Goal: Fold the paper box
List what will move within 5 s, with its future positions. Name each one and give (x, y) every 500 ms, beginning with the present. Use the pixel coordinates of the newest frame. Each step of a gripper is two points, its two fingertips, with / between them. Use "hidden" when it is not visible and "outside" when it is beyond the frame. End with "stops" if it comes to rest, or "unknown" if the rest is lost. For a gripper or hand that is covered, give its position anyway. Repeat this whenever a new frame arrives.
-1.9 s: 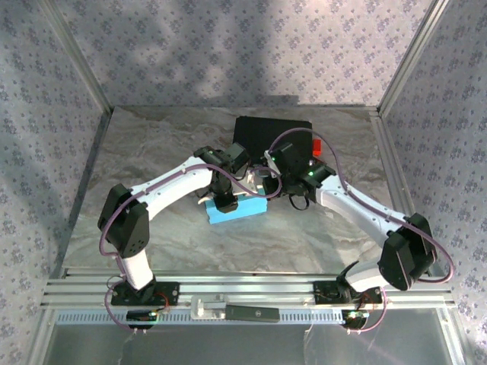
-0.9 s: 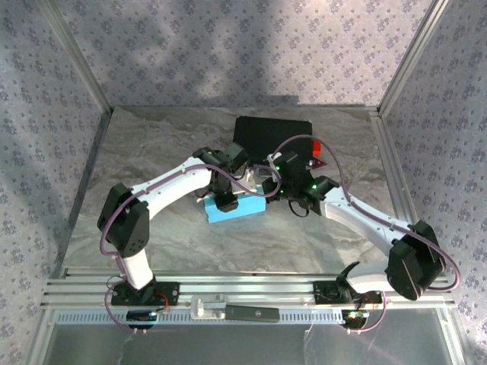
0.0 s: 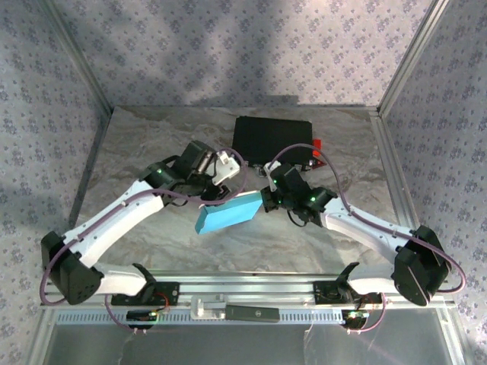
robot's left gripper: (219, 181)/(228, 193) (202, 179)/(214, 187) (186, 207)/(196, 211) (189, 208)/(196, 211) (194, 208)/(198, 209) (199, 207)/(200, 208) (201, 206)/(201, 206) (203, 204)/(203, 204) stops

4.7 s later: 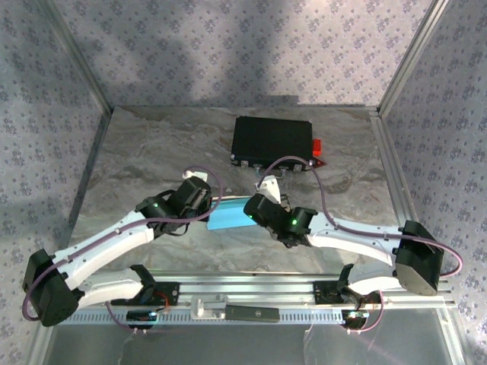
blue paper box: (235, 212) (237, 212) (241, 214) (245, 215) (249, 217) stops
robot's left gripper: (204, 202)/(204, 202) (205, 202)/(205, 202) (208, 203)/(208, 203) (214, 205)/(214, 205) (214, 206)/(214, 206) (215, 206)/(215, 206) (215, 207)/(215, 207) (215, 208)/(218, 208) (204, 208)/(219, 206) (214, 222)/(224, 209) (219, 223)/(224, 207)
robot's right gripper: (266, 199)/(266, 199) (267, 198)/(267, 198) (263, 204)/(272, 202) (261, 199)/(277, 201) (278, 198)/(292, 207) (276, 195)/(283, 216) (273, 199)/(276, 216) (275, 202)/(276, 213) stops

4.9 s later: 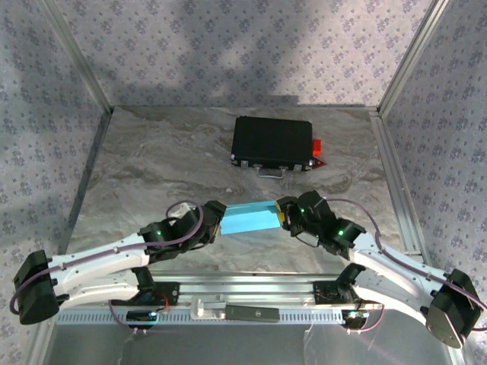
blue paper box: (250, 217) (250, 217) (250, 217) (250, 217) (250, 216) (250, 214) (254, 214) (254, 208) stops
robot's left gripper: (218, 224)/(224, 208) (218, 221)/(221, 203) (219, 221)/(222, 207) (219, 219)/(220, 210) (219, 217)/(219, 214) (220, 215)/(220, 214) (221, 219)/(224, 215) (216, 229)/(223, 222) (181, 199)/(207, 190) (132, 188)/(162, 181) (141, 183)/(168, 183)
robot's right gripper: (277, 204)/(278, 213) (277, 204)/(279, 213) (278, 204)/(279, 212) (278, 205)/(279, 212) (278, 207)/(278, 211) (279, 208)/(279, 209) (280, 203)/(281, 205) (294, 233)/(298, 238) (303, 188)/(331, 197) (336, 189)/(364, 197) (329, 183)/(355, 186)

